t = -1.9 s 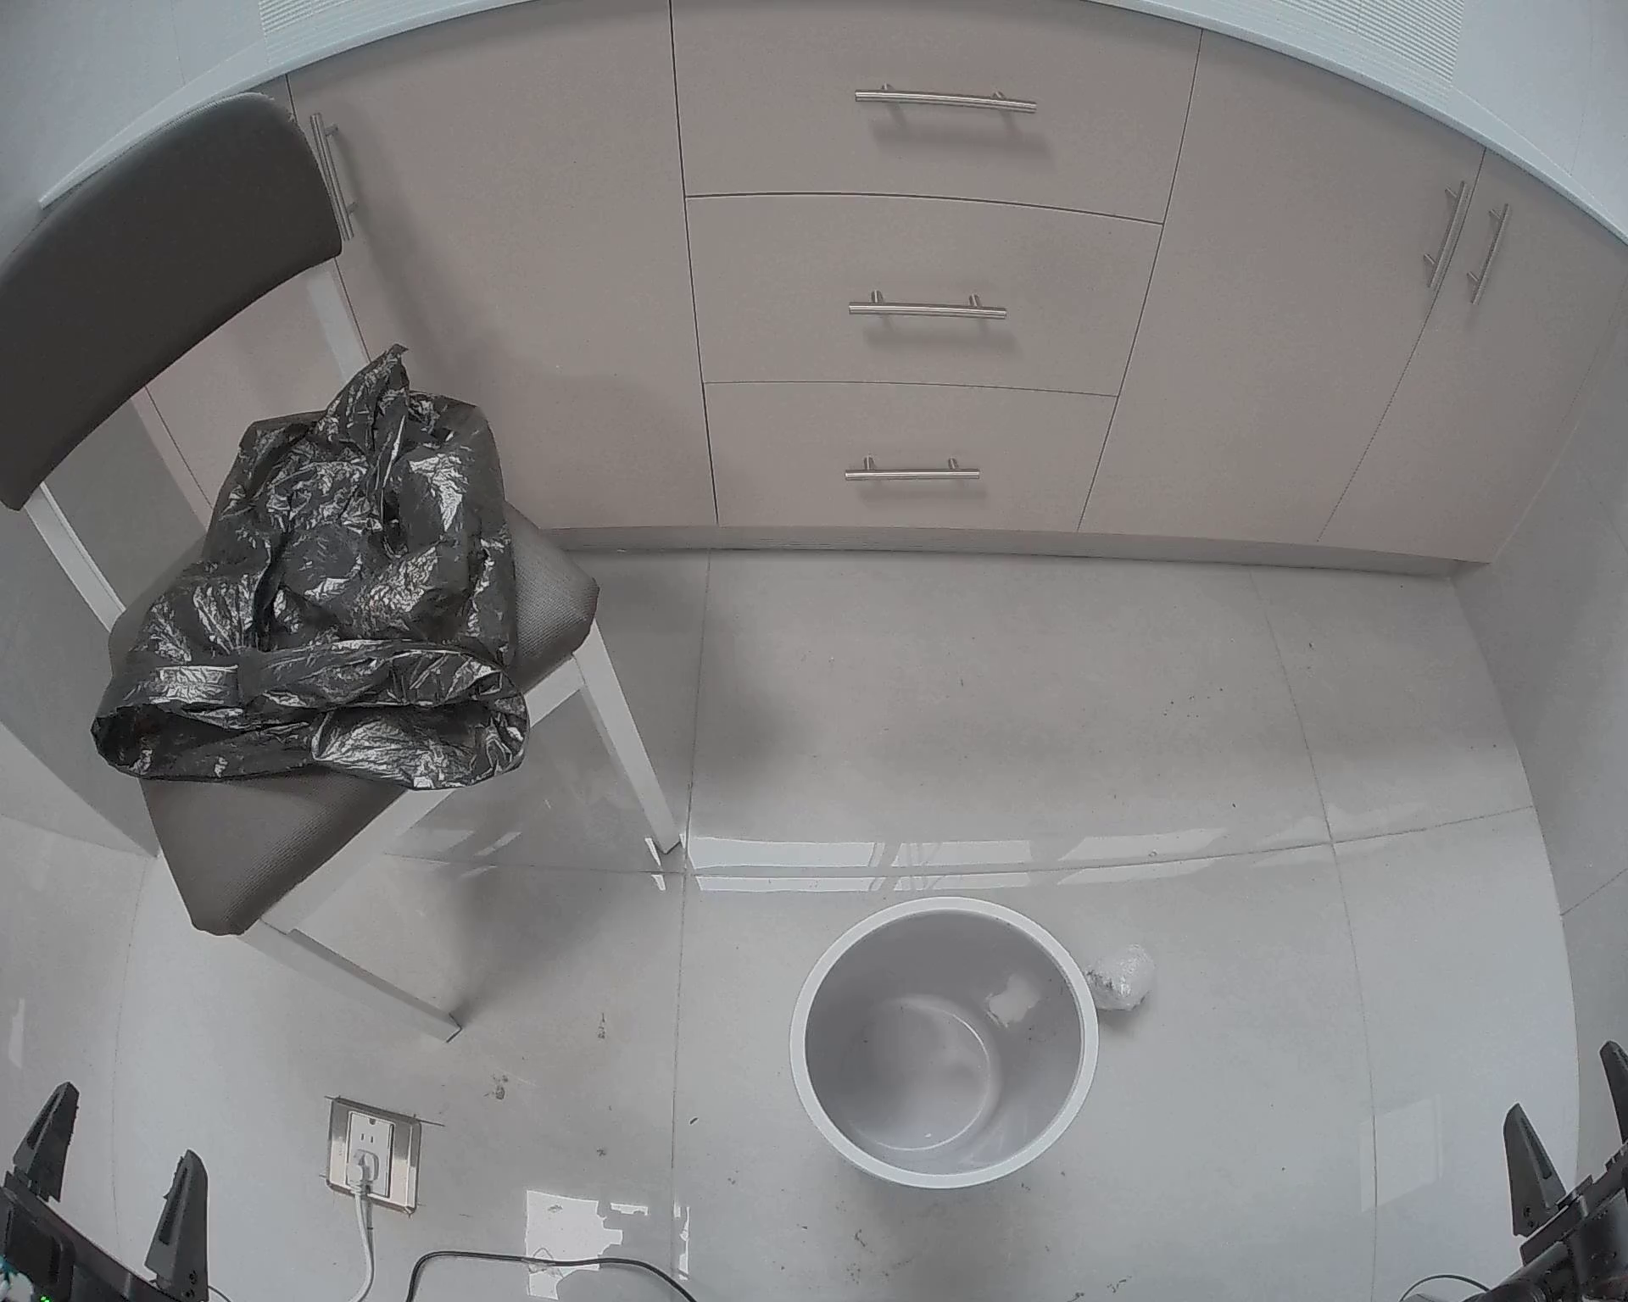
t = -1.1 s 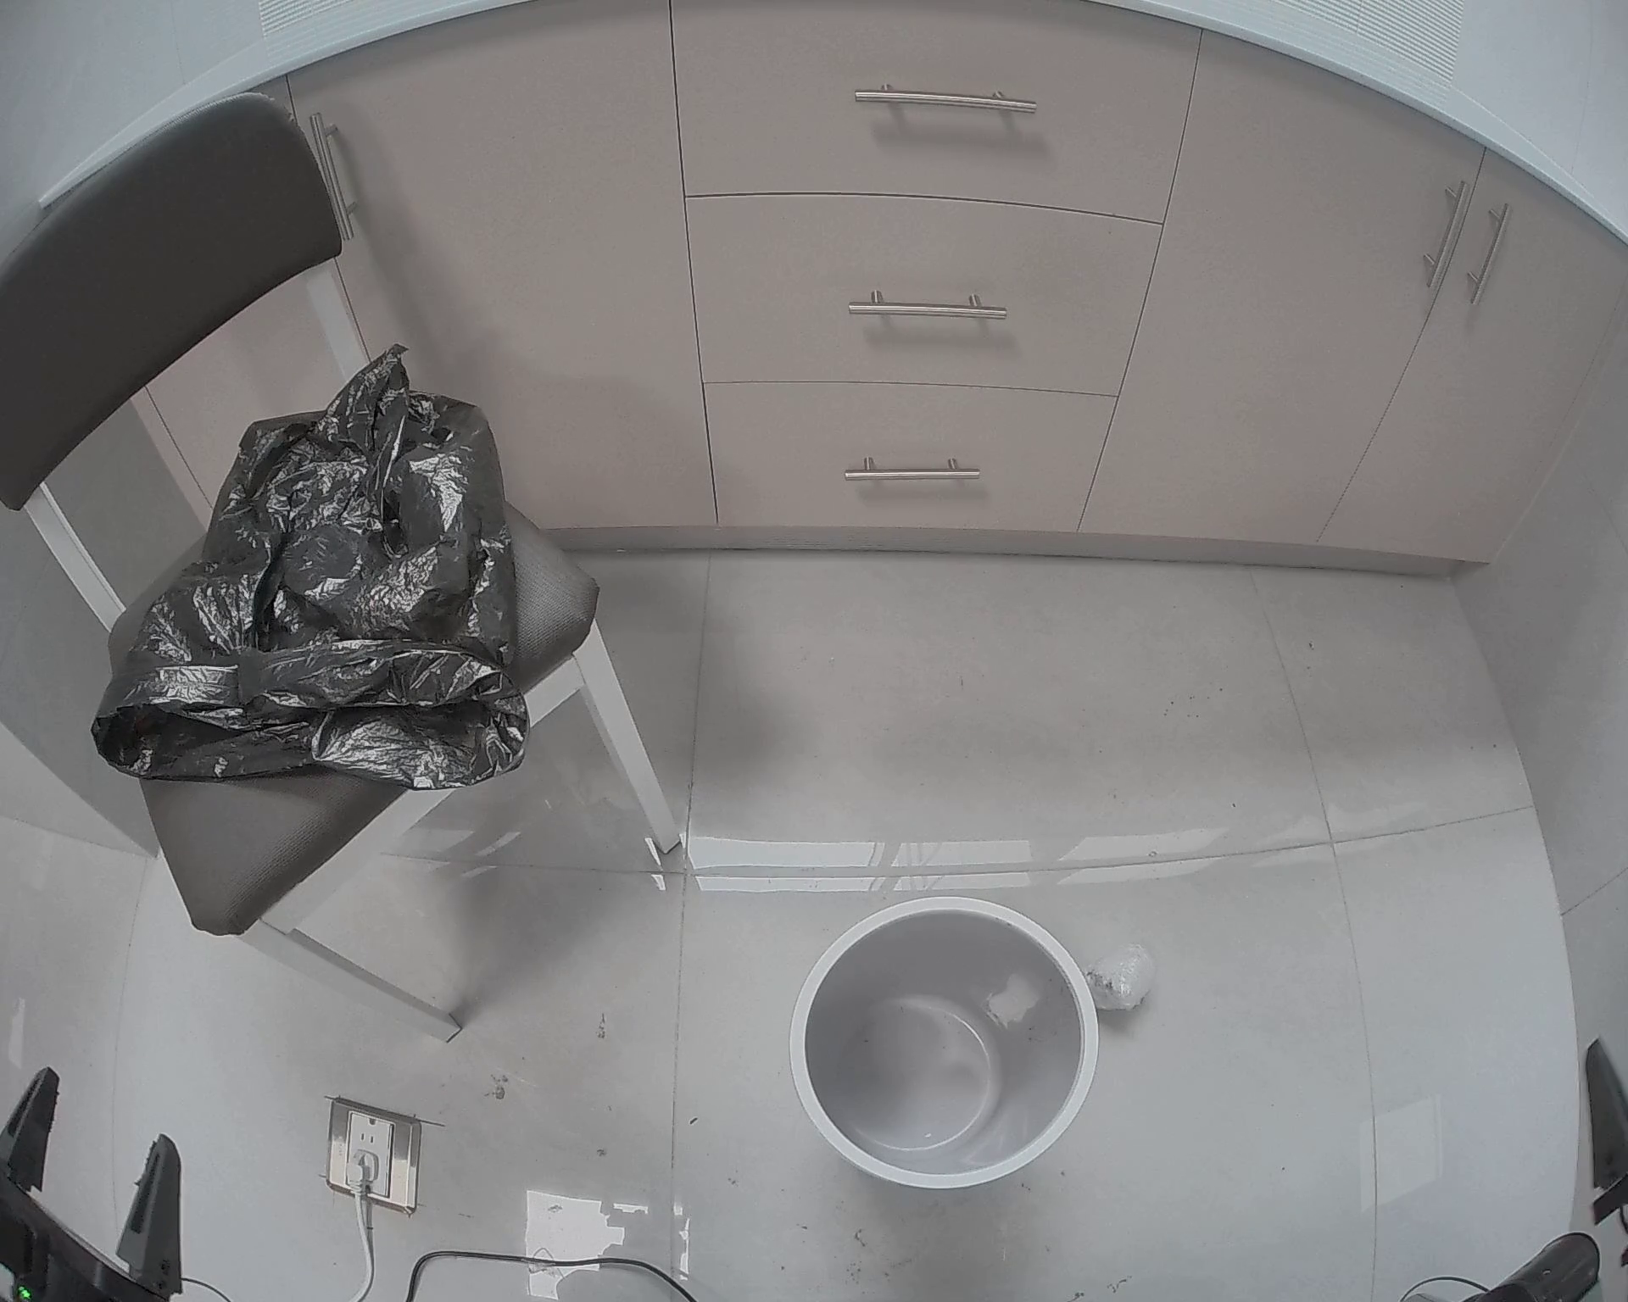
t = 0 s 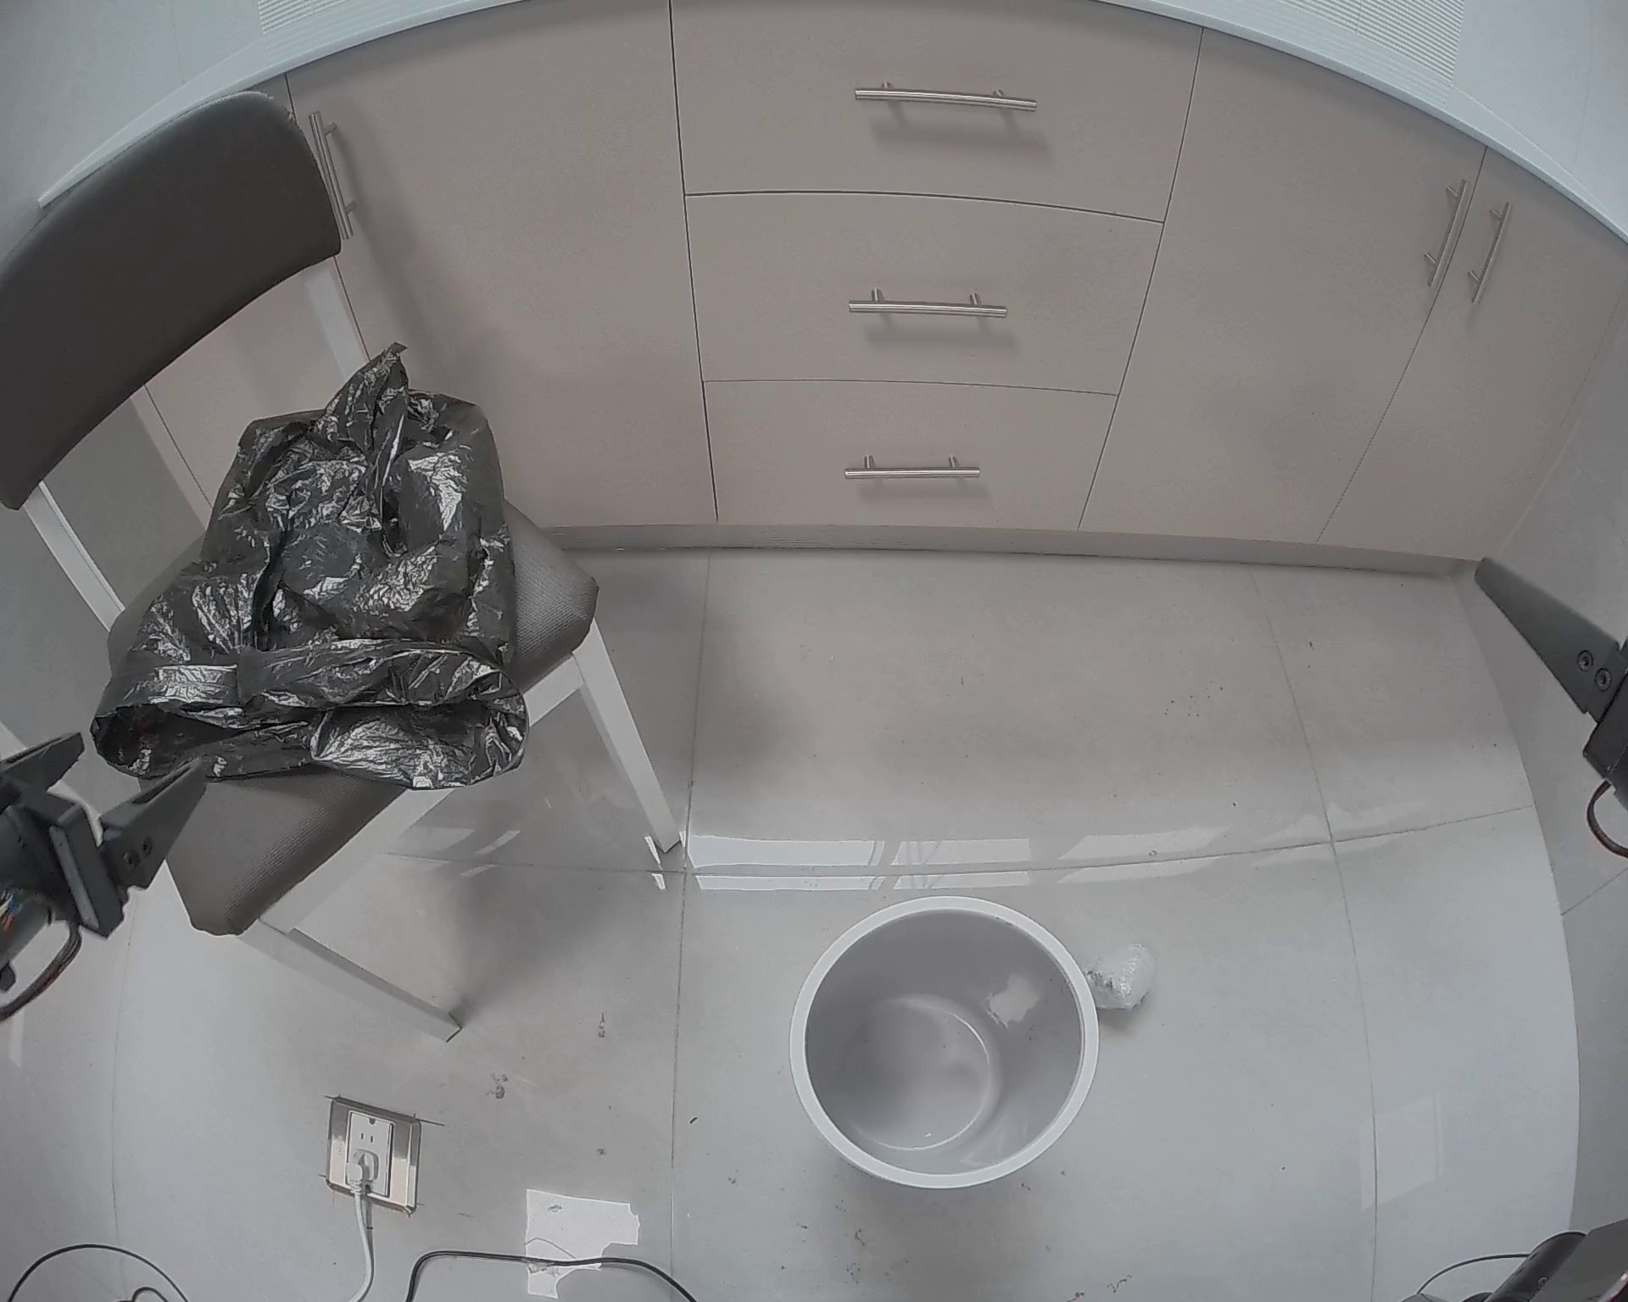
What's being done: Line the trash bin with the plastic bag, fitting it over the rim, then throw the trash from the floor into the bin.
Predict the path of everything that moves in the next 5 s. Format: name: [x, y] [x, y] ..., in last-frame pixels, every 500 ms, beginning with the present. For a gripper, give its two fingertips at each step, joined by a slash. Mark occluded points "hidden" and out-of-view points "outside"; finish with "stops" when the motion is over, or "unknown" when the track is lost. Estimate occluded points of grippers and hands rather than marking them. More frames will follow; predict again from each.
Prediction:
black plastic bag: [333, 600] [333, 600] [333, 600] [333, 600] [333, 600] [339, 600] [346, 590] [341, 580] [397, 576] [498, 573] [692, 607]
robot's left gripper: [77, 745]/[193, 773] [237, 624]/[348, 687] [382, 663]/[485, 776] [391, 611]/[487, 732] [364, 606]/[450, 731] [376, 575]/[461, 693] [414, 596]/[436, 625] [409, 601]/[413, 605] [412, 526]/[417, 525] [521, 471]/[522, 464] [724, 399]/[726, 390]
robot's right gripper: [1488, 566]/[1526, 607] [1409, 637]/[1462, 668] [1415, 636]/[1467, 670] [1445, 609]/[1493, 648] [1443, 615]/[1491, 653] [1442, 617]/[1490, 655] [1442, 620]/[1490, 657] [1435, 645]/[1485, 678] [1430, 655]/[1480, 685] [1381, 704]/[1437, 720] [1217, 849]/[1307, 813]

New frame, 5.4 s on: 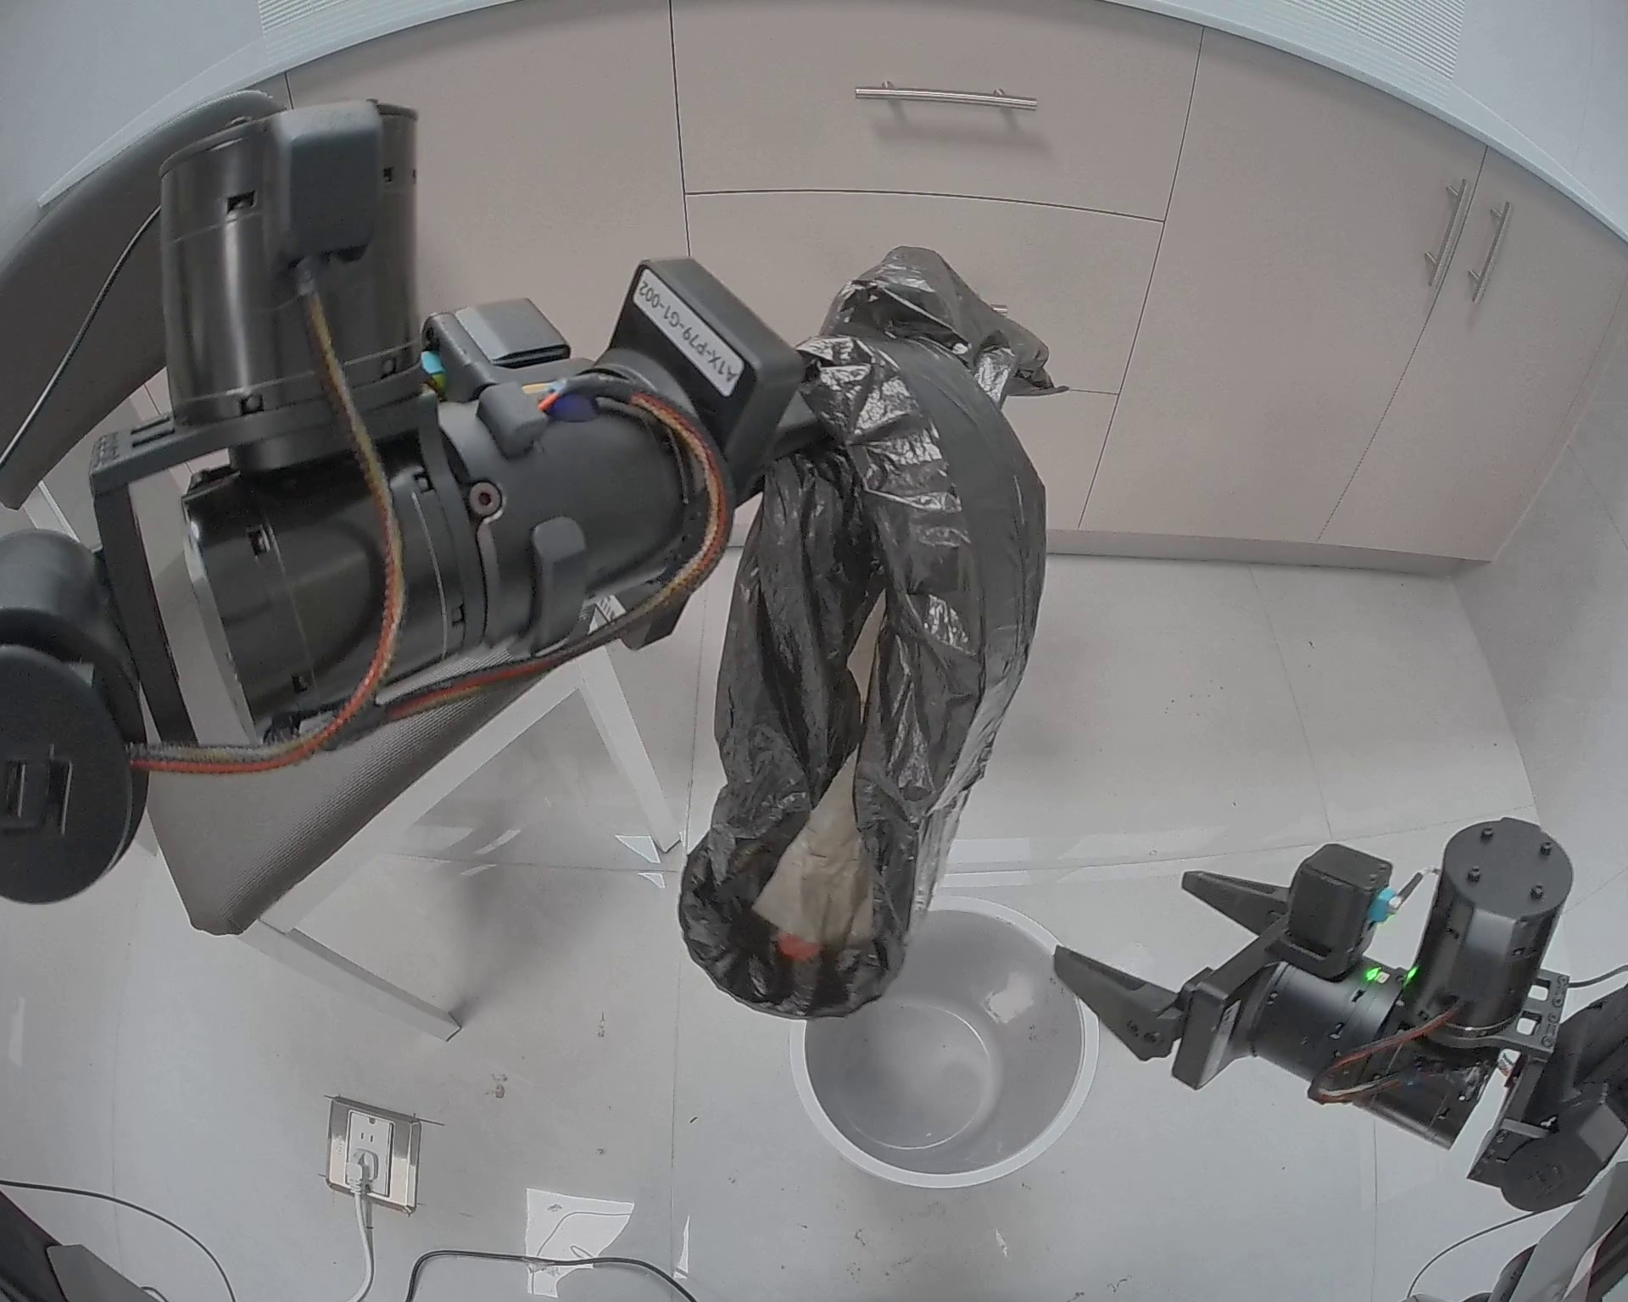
black plastic bag: [865, 641] [871, 637] [876, 634] [868, 622] [892, 608] [937, 685] [987, 801] [1029, 924] [1037, 1016] [1036, 1070] [1039, 1092]
robot's left gripper: [840, 421]/[846, 413] [866, 432]/[871, 423] [860, 429]/[866, 421] [857, 428]/[862, 419] [856, 428]/[862, 419] [874, 497]/[880, 489] [878, 605]/[882, 599] [910, 747]/[914, 742] [928, 866]/[933, 861] [940, 912]/[944, 908] [952, 932]/[956, 928]
robot's right gripper: [1067, 948]/[1190, 879] [848, 1009]/[987, 921] [828, 929]/[979, 884] [812, 910]/[959, 876] [881, 896]/[902, 892] [962, 925]/[968, 922] [1036, 1051]/[1040, 1047] [1093, 1174]/[1095, 1170] [1069, 1276]/[1071, 1271] outside outside

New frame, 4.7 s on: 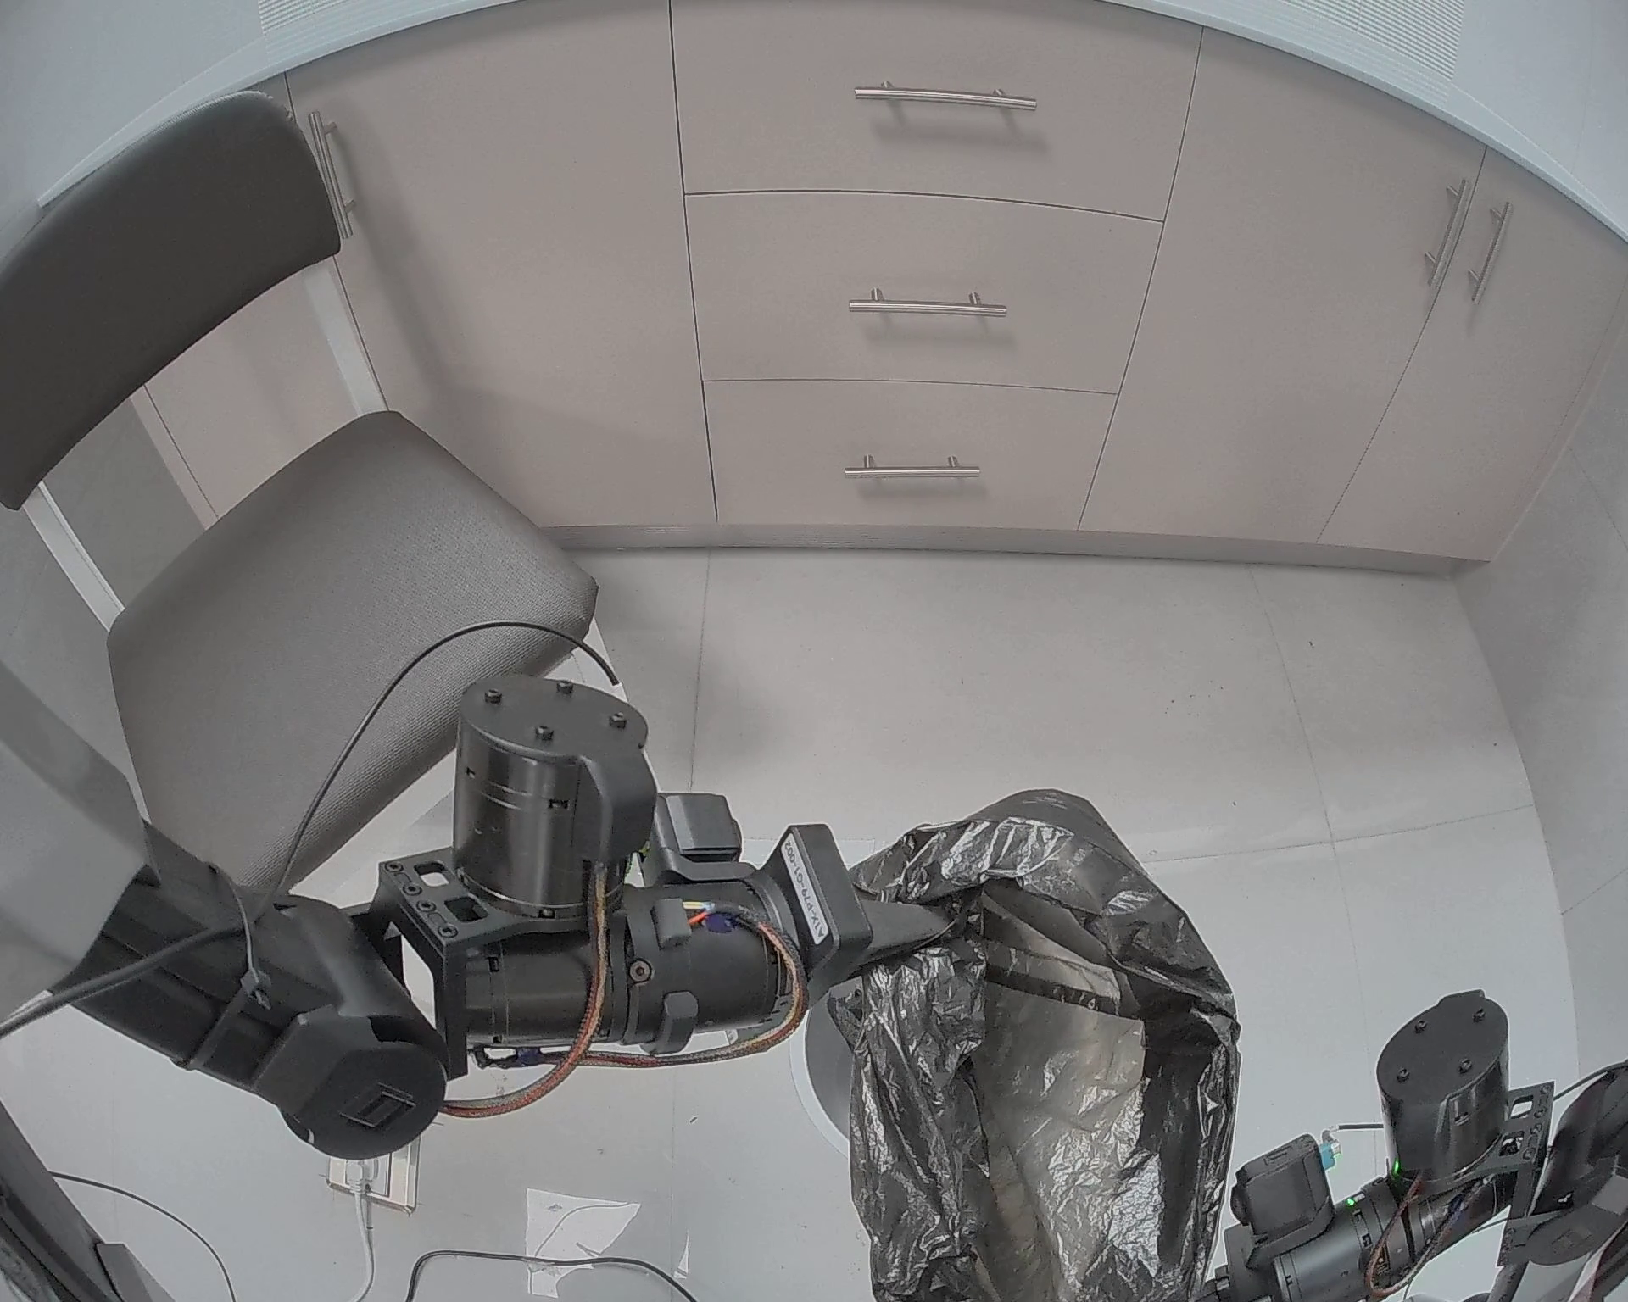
black plastic bag: [1038, 1086] [1040, 1096] [1007, 1053] [984, 1038] [983, 1055] [972, 1048] [965, 1049] stops
robot's left gripper: [941, 930]/[946, 925] [953, 945]/[957, 941] [905, 938]/[909, 934] [882, 956]/[886, 954] [869, 978]/[873, 976] [844, 962]/[848, 961] [821, 985]/[826, 984] stops
robot's right gripper: outside outside [1068, 1178]/[1070, 1175] [1069, 1116]/[1072, 1113] [1084, 1155]/[1088, 1153] [1093, 1106]/[1097, 1103] [1112, 1084]/[1116, 1082] [1100, 1087]/[1143, 1068] [1105, 1023]/[1201, 976] [1020, 966]/[1121, 914] [951, 906]/[1054, 858]

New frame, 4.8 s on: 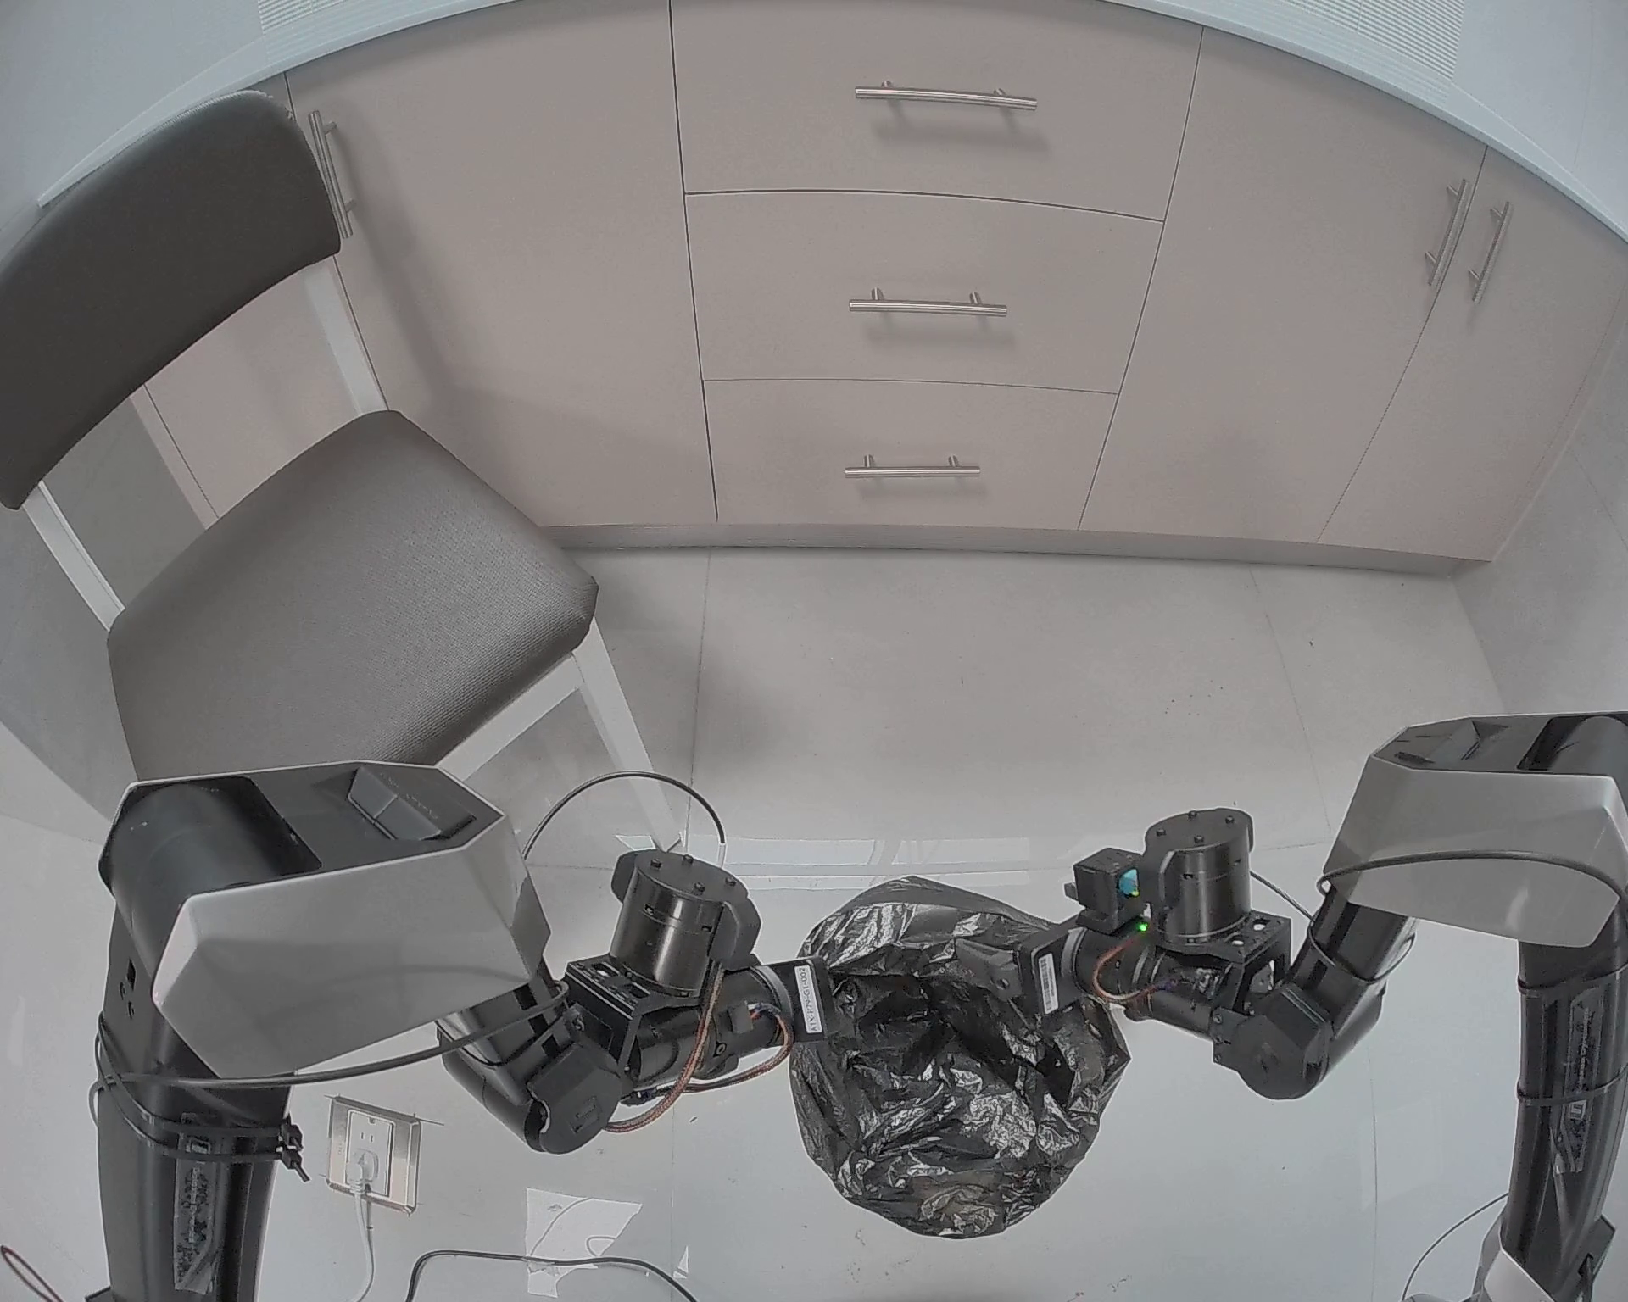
robot's left gripper: [824, 984]/[828, 983] [826, 972]/[831, 972] [831, 921]/[836, 920] [820, 926]/[825, 925] [766, 934]/[876, 917] [714, 909]/[827, 904] [691, 918]/[802, 915] [693, 930]/[803, 940] [690, 936]/[800, 940] [657, 953]/[782, 955] [716, 1077]/[852, 1111]
robot's right gripper: [968, 941]/[1071, 889] [943, 877]/[1046, 834] [935, 893]/[1039, 847] [933, 905]/[1035, 861] [936, 898]/[1037, 861] [946, 886]/[1046, 852] [955, 880]/[1053, 850] [973, 888]/[1069, 861] [992, 865]/[1089, 843] [1029, 912]/[1133, 894] [1024, 1042]/[1123, 1034]

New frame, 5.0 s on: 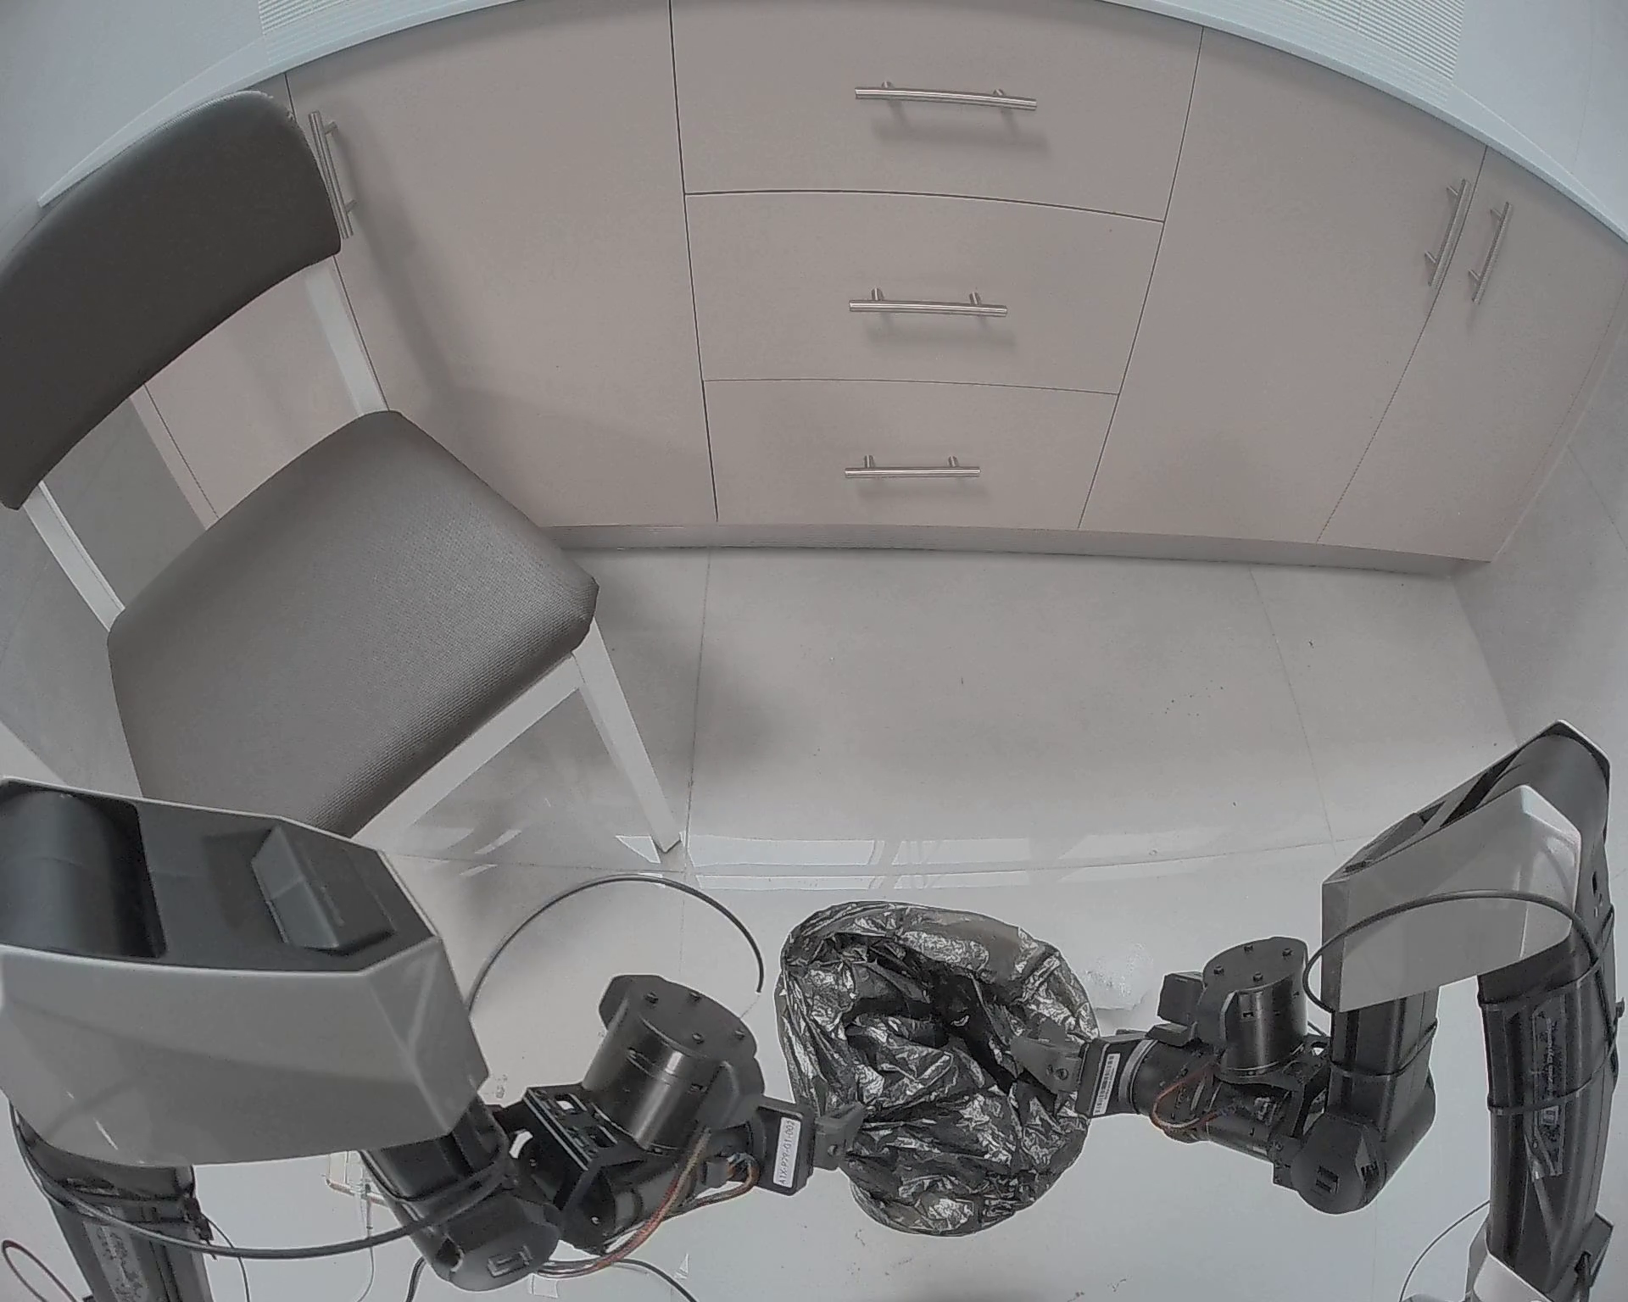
robot's left gripper: [716, 1077]/[852, 1111] [738, 1099]/[870, 1135] [692, 1083]/[819, 1123] [668, 1096]/[793, 1140] [667, 1097]/[788, 1143] [645, 1119]/[766, 1168] [680, 1058]/[822, 1106] [766, 1023]/[903, 1069] [772, 1021]/[890, 1076] [765, 1026]/[873, 1089] [781, 994]/[913, 1036]

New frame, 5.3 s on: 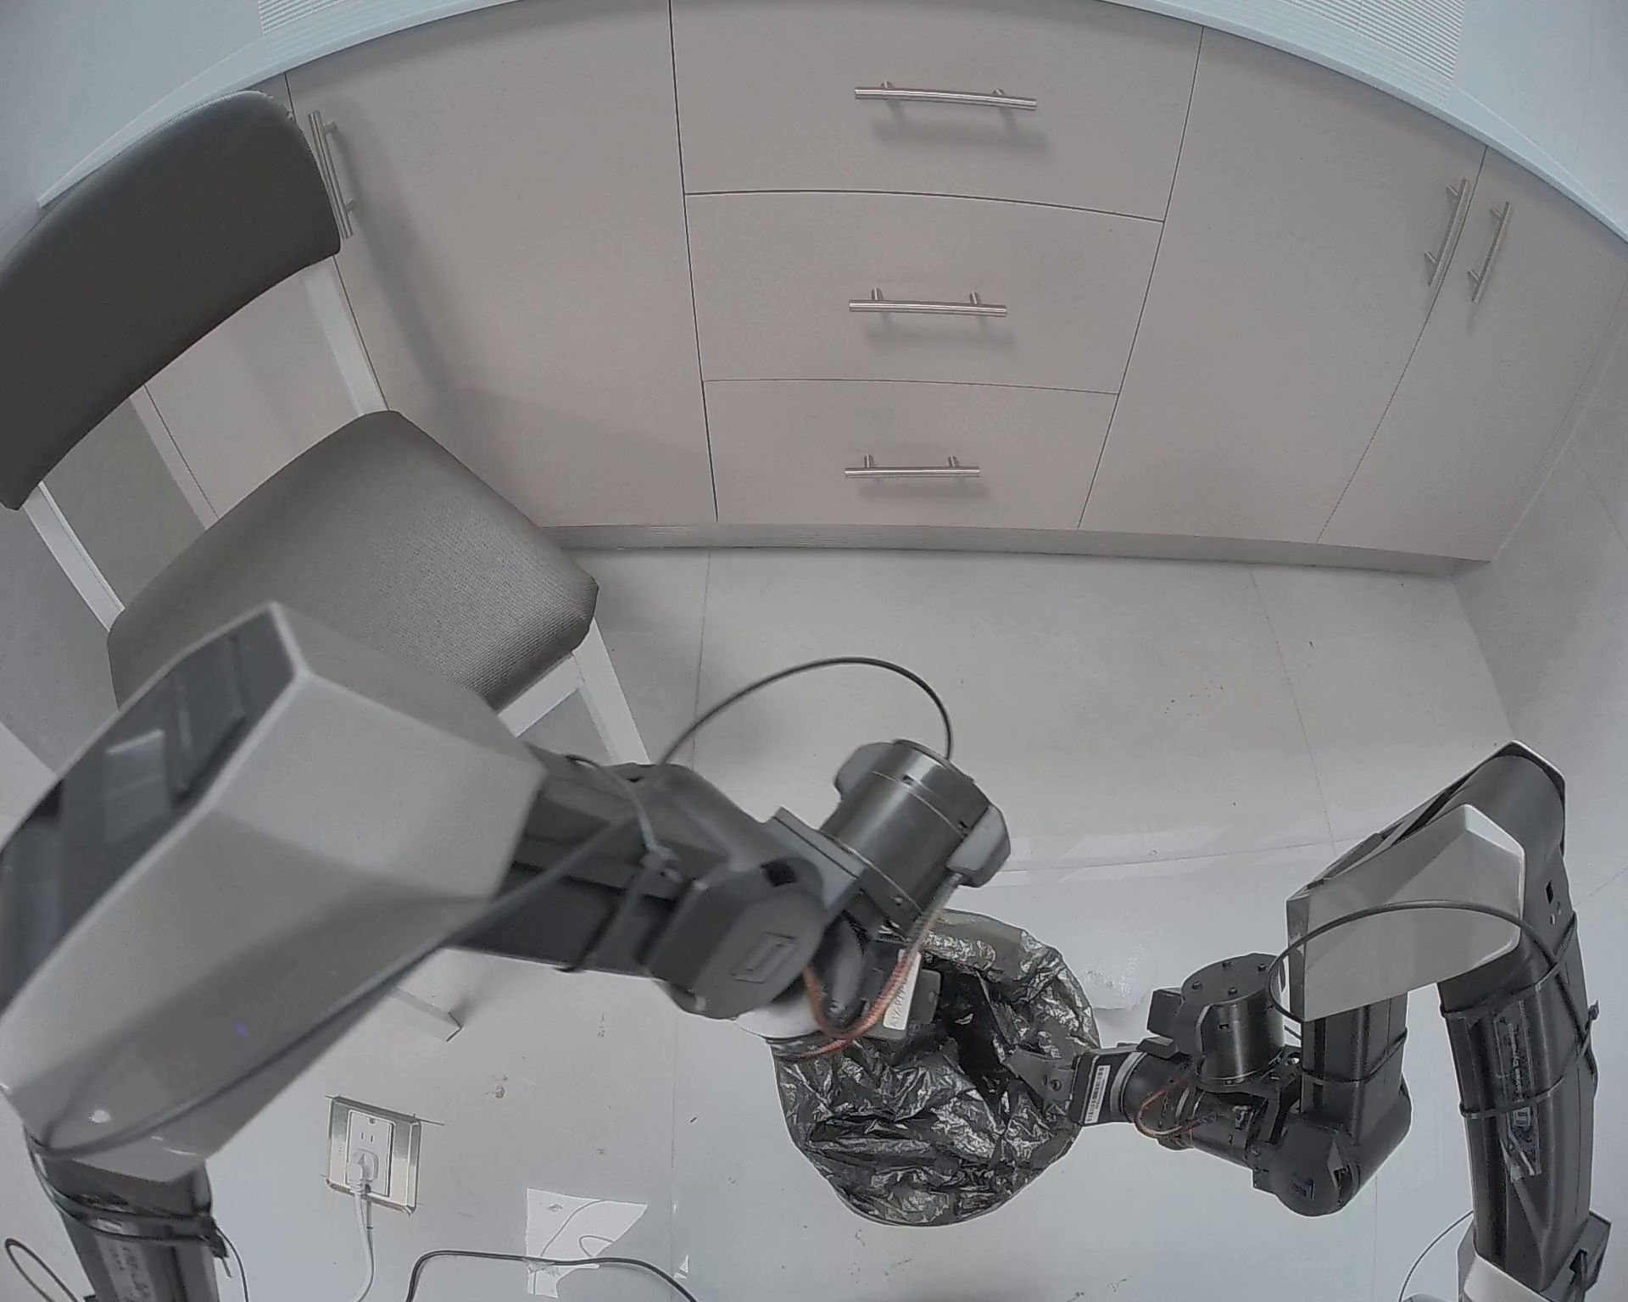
robot's left gripper: [746, 966]/[899, 996] [622, 839]/[767, 826] [605, 832]/[748, 818] [609, 841]/[751, 828] [610, 841]/[752, 828] [612, 846]/[753, 833] [614, 851]/[754, 839] [616, 856]/[756, 844] [639, 907]/[773, 929] [691, 956]/[821, 983] [717, 989]/[845, 1024]
robot's right gripper: [1025, 1057]/[1124, 1049] [1042, 1028]/[1149, 1010] [1036, 1044]/[1141, 1020] [996, 954]/[1107, 933] [962, 918]/[1077, 898] [955, 944]/[1064, 922] [962, 940]/[1067, 920] [969, 913]/[1080, 893] [952, 874]/[1070, 858] [973, 829]/[1090, 823] [996, 836]/[1107, 837]

